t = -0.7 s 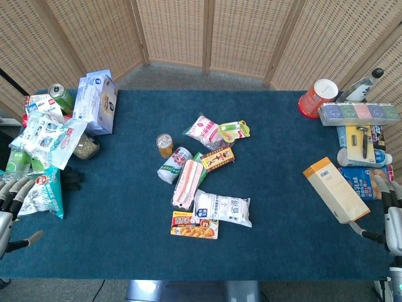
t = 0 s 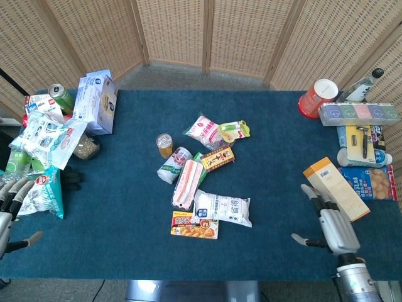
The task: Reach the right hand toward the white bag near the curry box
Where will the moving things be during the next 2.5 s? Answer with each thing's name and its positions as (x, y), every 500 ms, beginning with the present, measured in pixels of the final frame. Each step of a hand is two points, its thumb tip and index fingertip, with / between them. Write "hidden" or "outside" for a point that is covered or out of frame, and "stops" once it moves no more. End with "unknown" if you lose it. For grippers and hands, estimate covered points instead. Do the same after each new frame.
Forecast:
white bag: (222, 208) (222, 208) (222, 208) (222, 206) (226, 201) (237, 186)
left hand: (41, 233)/(33, 182) (38, 231)/(28, 180) (36, 229)/(25, 178) (37, 228)/(26, 177) (38, 228)/(28, 177) (40, 229)/(30, 179)
right hand: (293, 235)/(302, 186) (248, 235)/(247, 187) (226, 227)/(223, 183) (224, 221)/(222, 178) (227, 214)/(226, 183) (237, 200)/(237, 173)

